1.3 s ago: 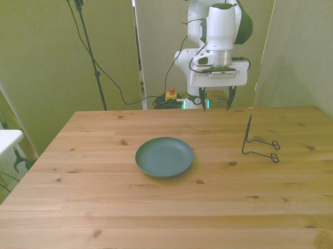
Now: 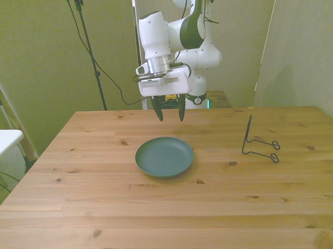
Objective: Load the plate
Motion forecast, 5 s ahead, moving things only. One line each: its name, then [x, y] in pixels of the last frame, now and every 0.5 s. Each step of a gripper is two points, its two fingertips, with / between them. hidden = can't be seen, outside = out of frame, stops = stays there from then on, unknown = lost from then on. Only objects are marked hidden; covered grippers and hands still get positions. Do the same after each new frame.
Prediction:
green plate: [164, 157] [164, 157] [164, 157] [164, 157] [164, 157] [164, 157] [165, 156] [168, 147] [174, 118] [199, 101] [222, 88]
robot gripper: [162, 121]/[182, 121] [145, 126]/[162, 127] [140, 132]/[156, 134] [141, 139]/[157, 142] [144, 145]/[159, 148] [145, 145]/[154, 149] [144, 146]/[148, 148] [147, 136]/[149, 138] [154, 104]/[156, 106] [178, 84]/[180, 86] [200, 70]/[202, 71]

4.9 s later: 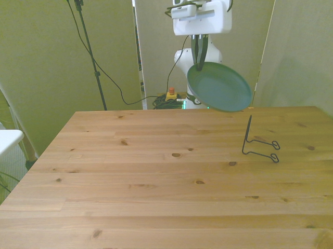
green plate: [219, 87] [236, 92] [252, 97] [269, 102] [269, 106] [269, 110] [267, 114] [262, 118] [257, 123] [255, 127] [255, 128]
robot gripper: [197, 69]/[199, 71] [214, 72]/[216, 73] [231, 74]/[233, 76] [249, 77]/[250, 78] [252, 80]/[253, 82] [255, 84]/[257, 85] [255, 88]/[258, 89] [253, 92]/[255, 94] [250, 97]/[252, 99] [249, 101]/[252, 102] [249, 102]/[252, 104]

